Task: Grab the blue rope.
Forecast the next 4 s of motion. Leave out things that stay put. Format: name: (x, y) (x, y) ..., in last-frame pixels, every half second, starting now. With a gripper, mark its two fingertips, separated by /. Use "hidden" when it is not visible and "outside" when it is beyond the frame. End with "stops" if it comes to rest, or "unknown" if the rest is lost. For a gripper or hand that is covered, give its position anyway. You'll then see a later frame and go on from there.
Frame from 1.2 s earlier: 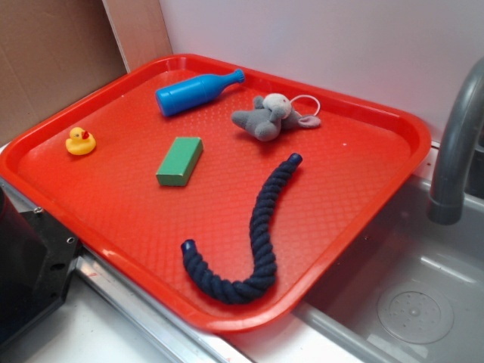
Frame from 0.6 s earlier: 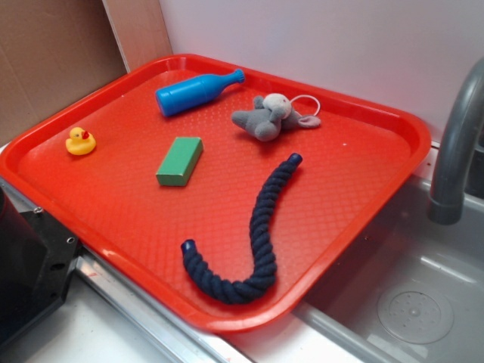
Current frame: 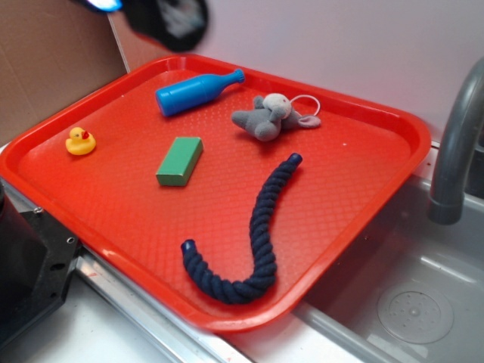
robot's right gripper: (125, 18)/(183, 43) (162, 79)/(221, 109) (195, 109)/(252, 130) (226, 115)/(282, 137) (226, 113)/(282, 134) (226, 113)/(283, 133) (273, 90)/(337, 99) (236, 174)/(293, 194) (254, 188)/(289, 201)

